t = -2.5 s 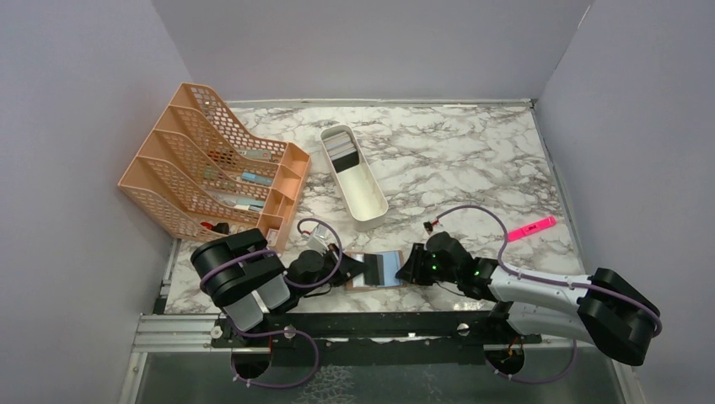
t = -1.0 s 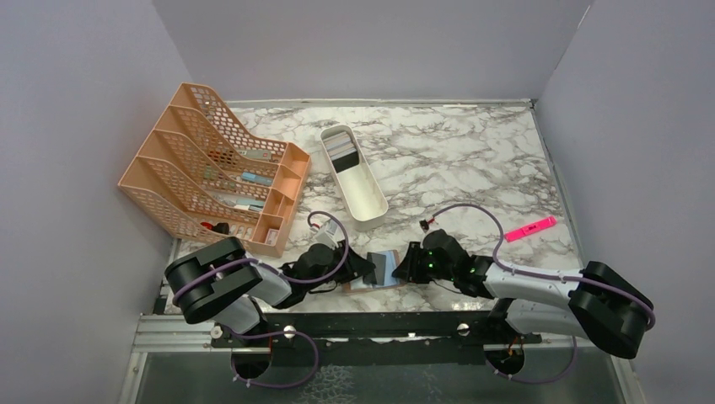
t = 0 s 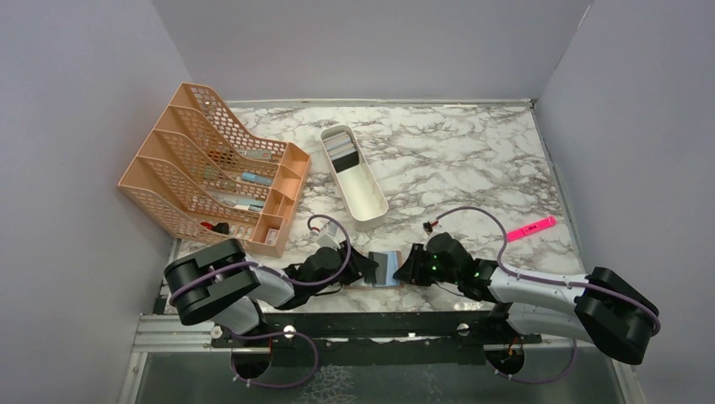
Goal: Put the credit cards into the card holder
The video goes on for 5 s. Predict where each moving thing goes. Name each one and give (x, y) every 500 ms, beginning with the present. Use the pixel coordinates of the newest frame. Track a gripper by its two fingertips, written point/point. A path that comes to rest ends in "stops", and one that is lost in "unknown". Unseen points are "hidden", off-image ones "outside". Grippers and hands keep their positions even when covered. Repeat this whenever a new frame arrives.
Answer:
robot's left gripper: (373, 265)/(378, 263) (367, 266)/(374, 263) (371, 269)/(379, 267) (378, 271)/(386, 269) (380, 270)/(389, 268) (381, 272)/(390, 270) (368, 261)/(383, 262) (352, 265)/(371, 268) (352, 268)/(367, 270) (357, 272)/(362, 272) (361, 273)/(366, 274)

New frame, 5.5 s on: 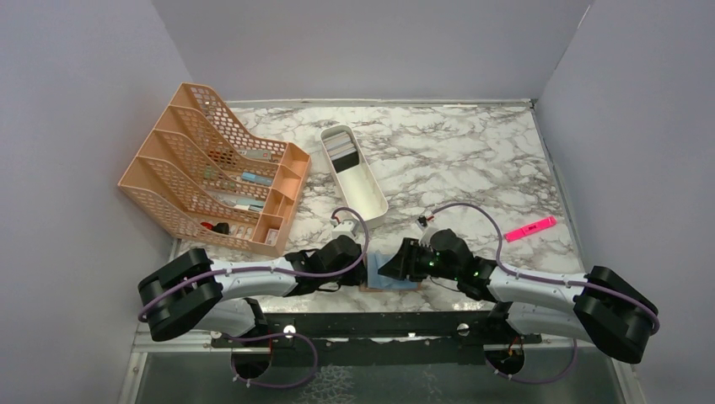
robot's left gripper: (363, 274)/(368, 275) (359, 272)/(368, 272) (358, 264)/(368, 264) (352, 236)/(362, 236) (340, 162)/(357, 169) (339, 148)/(352, 160) (337, 147)/(349, 160) (337, 147)/(347, 159) (341, 148)/(346, 155) stops
robot's right gripper: (379, 271)/(389, 272) (390, 272)/(400, 273) (399, 268)/(409, 269) (394, 257)/(401, 258) (393, 258)/(401, 257) (399, 253)/(407, 252) (405, 251)/(415, 250) stops

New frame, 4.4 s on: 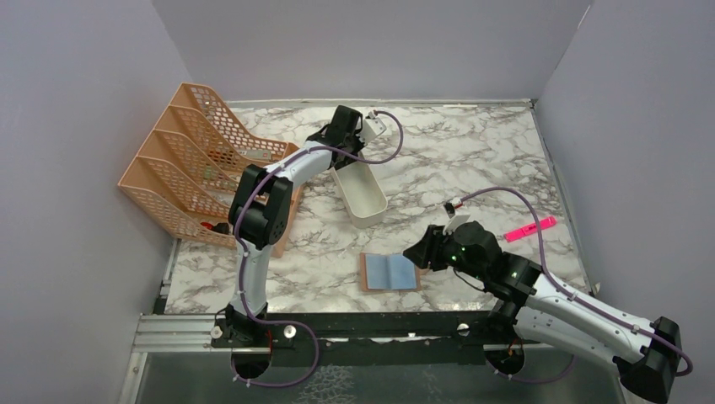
robot's left gripper: (342, 148)/(344, 150) (344, 153)/(344, 153) (347, 135)/(347, 135) (352, 160)/(352, 160) (354, 149)/(354, 149) (352, 146)/(352, 146) (347, 148)/(347, 148) stops

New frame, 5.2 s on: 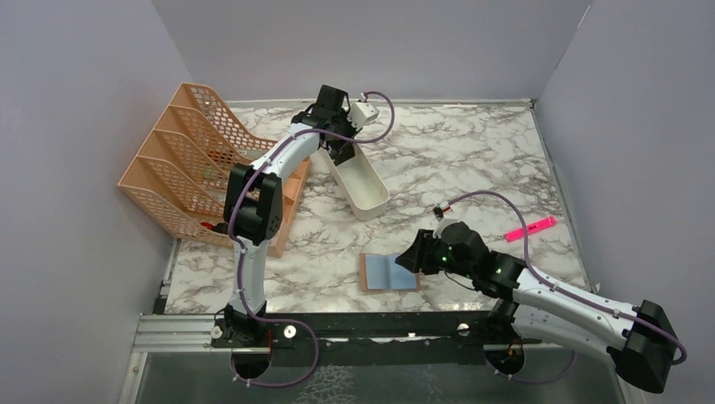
black credit card: (343, 151) (347, 145) (358, 163) (374, 202) (387, 220) (390, 228) (390, 253) (392, 260) (395, 263) (396, 265) (393, 269)
robot's left gripper: (345, 143)/(345, 143) (347, 132)/(347, 132) (355, 159)/(355, 159) (369, 198)/(369, 198) (383, 213)/(383, 213) (378, 220)/(382, 220) (360, 233)/(369, 233) (360, 259)/(369, 258) (366, 261)/(366, 261) stops
robot's right gripper: (397, 259)/(407, 259) (397, 258)/(406, 258) (396, 258)/(404, 258) (394, 238)/(397, 239) (391, 230)/(392, 231) (396, 232)/(396, 232) (395, 260)/(395, 260) (398, 271)/(398, 271) (401, 268)/(401, 268) (401, 272)/(402, 272) (398, 276)/(398, 276)

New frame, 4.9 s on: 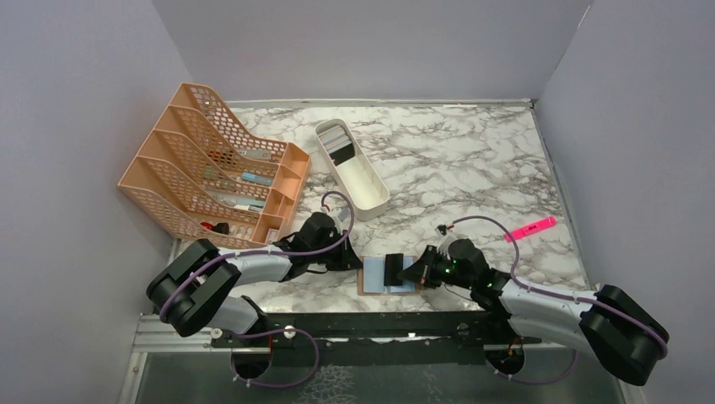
black credit card: (393, 269) (392, 271) (392, 274) (390, 276) (388, 276) (390, 275) (389, 276) (383, 277) (377, 279) stops
robot's right gripper: (399, 275)/(399, 275) (398, 277)/(398, 277) (398, 279)/(398, 279) (396, 282)/(396, 282) (393, 280)/(394, 280) (394, 272)/(400, 273) (394, 275)/(402, 276) (385, 274)/(391, 274) stops

